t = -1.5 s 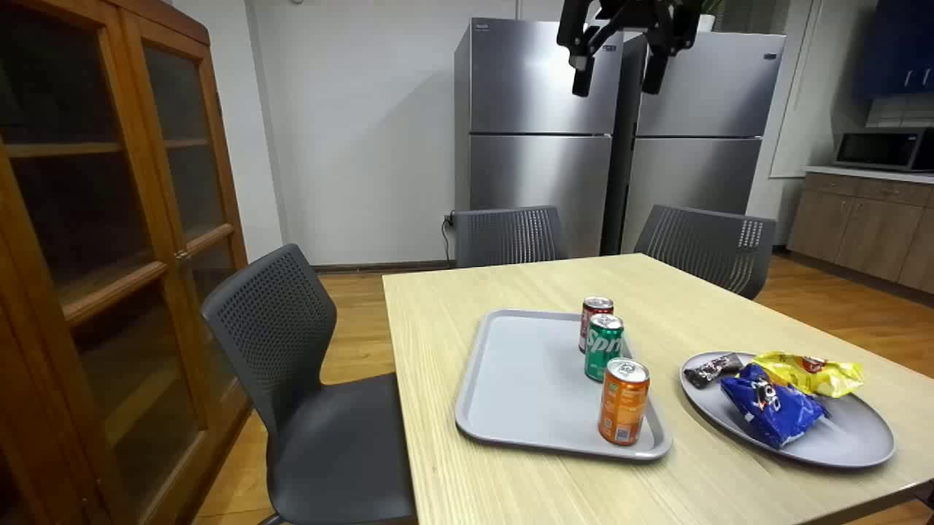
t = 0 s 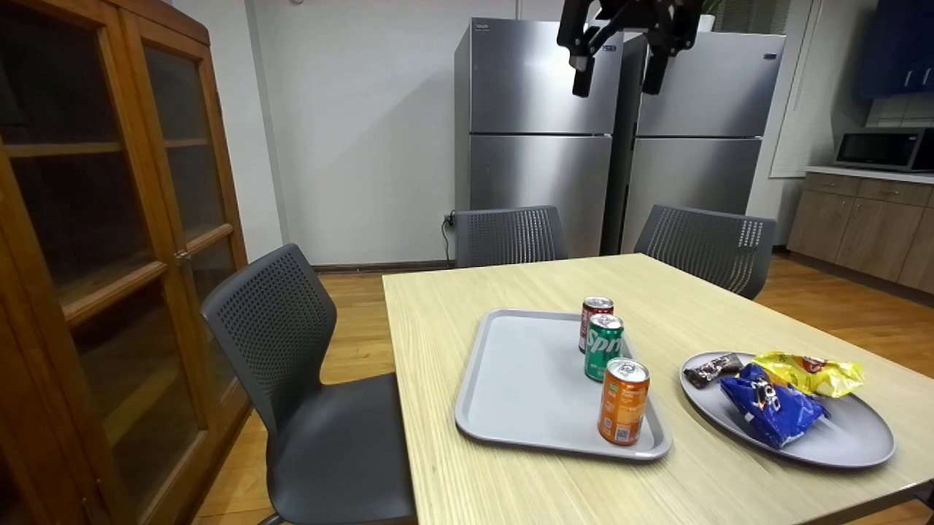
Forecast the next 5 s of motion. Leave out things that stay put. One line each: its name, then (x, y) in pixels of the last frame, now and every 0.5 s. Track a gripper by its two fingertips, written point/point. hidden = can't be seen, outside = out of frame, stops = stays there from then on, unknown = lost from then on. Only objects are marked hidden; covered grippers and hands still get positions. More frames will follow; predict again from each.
gripper: (645, 91)/(584, 95) (656, 113)/(592, 117) (694, 145)/(627, 152) (730, 168)/(666, 176) (766, 201)/(704, 209) (785, 237)/(722, 245) (795, 267)/(729, 276) (819, 301)/(746, 308) (835, 322)/(760, 329) (834, 327)/(758, 334) (822, 353)/(749, 359)

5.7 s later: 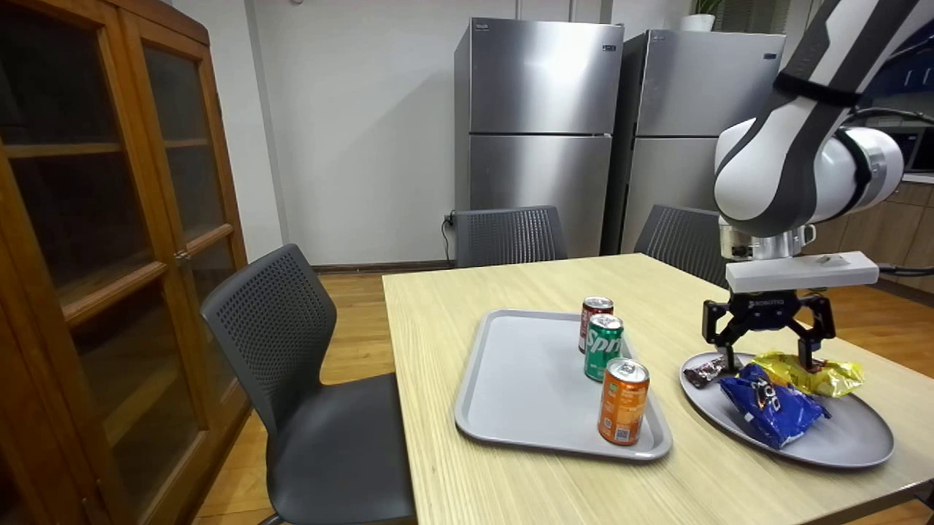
blue chip bag: (772, 405) (772, 405) (772, 405) (777, 409) (778, 402) (794, 375) (763, 343) (706, 335) (660, 334) (624, 342) (596, 384)
gripper: (802, 365)/(734, 369) (803, 374)/(735, 378) (799, 378)/(740, 382) (778, 384)/(760, 385) (771, 380)/(771, 380) (798, 355)/(797, 355) (765, 320)/(764, 320) (706, 310)/(705, 310) (657, 306)/(656, 307) (621, 310)/(620, 311) (580, 335)/(579, 336)

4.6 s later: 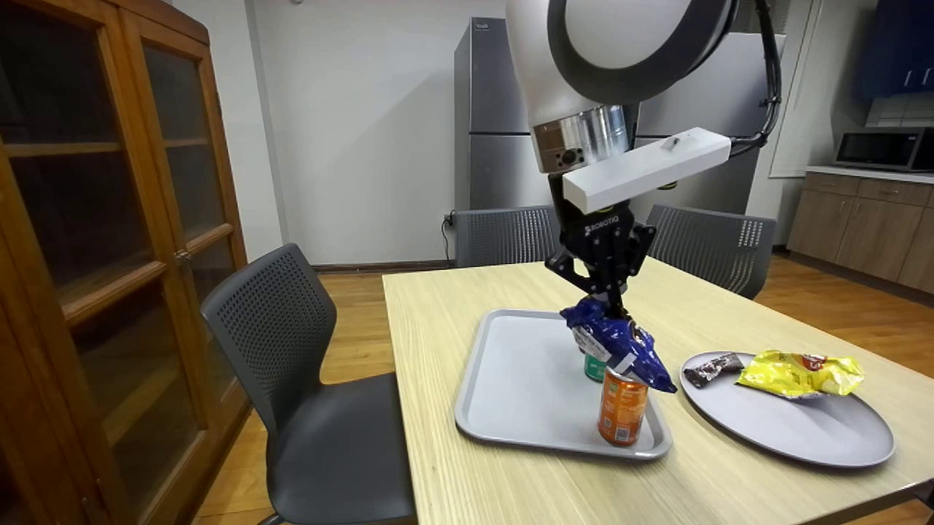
blue chip bag: (617, 344) (591, 393) (564, 443) (540, 483) (525, 496) (519, 497) stops
gripper: (613, 313)/(613, 313) (570, 344)/(570, 344) (543, 399)/(542, 399) (538, 444)/(537, 445) (525, 462)/(524, 463) (522, 461)/(515, 467) (538, 435)/(495, 465) (543, 387)/(478, 417) (569, 324)/(502, 343) (623, 291)/(556, 301) (678, 279)/(612, 284)

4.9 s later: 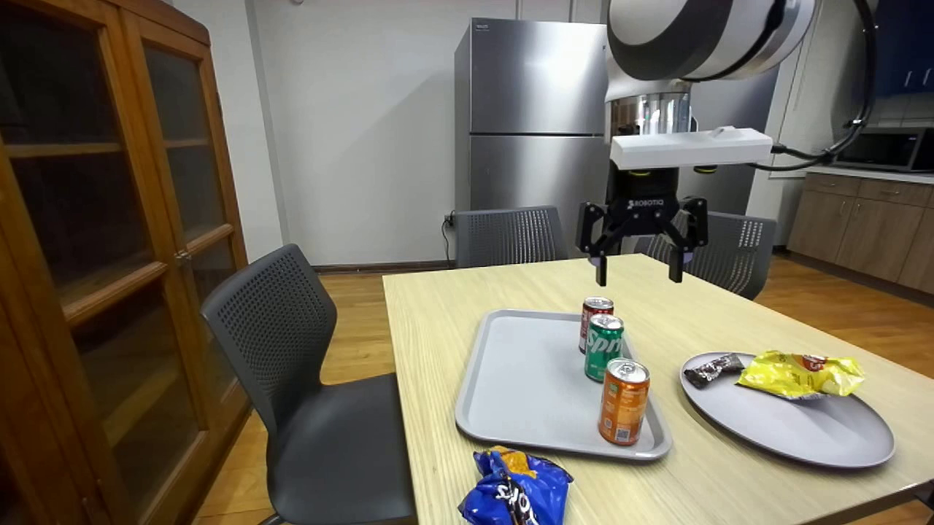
gripper: (671, 279)/(605, 284) (729, 283)/(667, 293) (785, 289)/(728, 304) (787, 289)/(730, 304) (787, 288)/(731, 303) (800, 276)/(751, 293) (818, 288)/(776, 305) (810, 314)/(772, 332) (806, 330)/(773, 350) (814, 341)/(783, 362) (815, 345)/(788, 364)

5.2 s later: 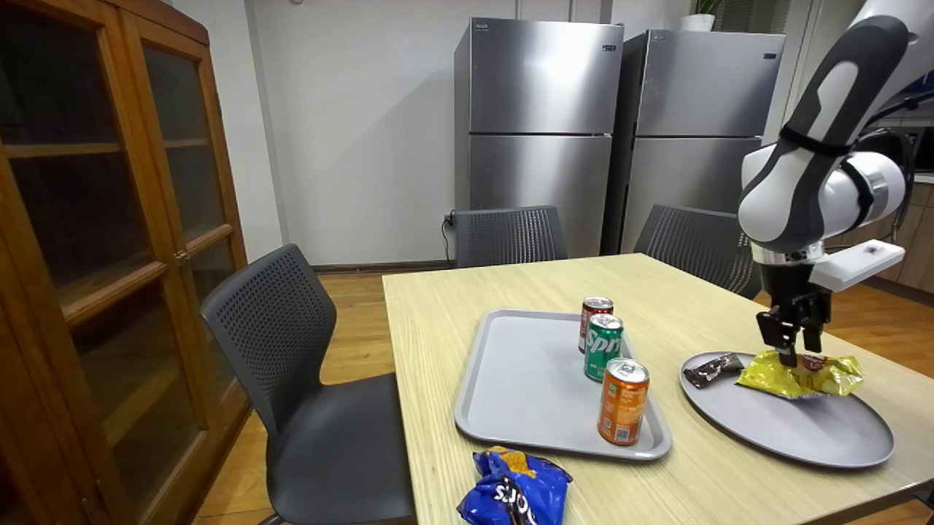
yellow chip bag: (800, 375) (802, 372) (800, 351) (799, 332) (831, 338) (863, 345) (886, 353) (889, 364) (890, 372) stops
gripper: (813, 350)/(792, 365) (804, 360)/(801, 363) (802, 360)/(802, 361) (797, 317)/(797, 317) (833, 299)/(833, 299) (882, 317)/(881, 317) (902, 346)/(902, 346) (902, 350)/(902, 350) (912, 335)/(879, 338) (897, 287)/(836, 295) (840, 274)/(785, 282)

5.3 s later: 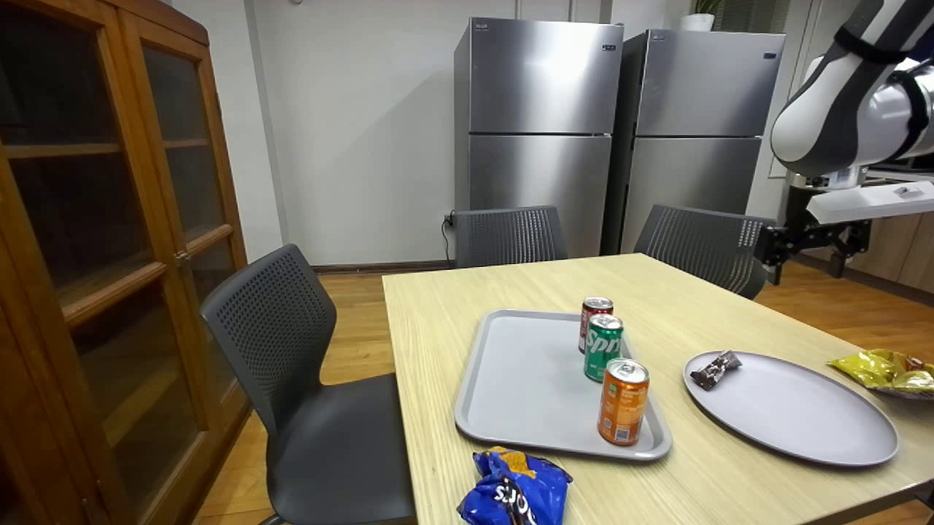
brown candy bar: (717, 370) (717, 370) (717, 370) (717, 370) (717, 370) (717, 370) (717, 370) (719, 371) (725, 371) (729, 363) (733, 344)
gripper: (831, 275)/(777, 284) (833, 278)/(778, 286) (825, 311)/(764, 312) (795, 348)/(731, 341) (781, 364)/(717, 354) (772, 367)/(711, 356) (766, 372)/(707, 360) (760, 373)/(707, 363) (739, 373)/(721, 369) (734, 364)/(725, 363) (741, 337)/(732, 335)

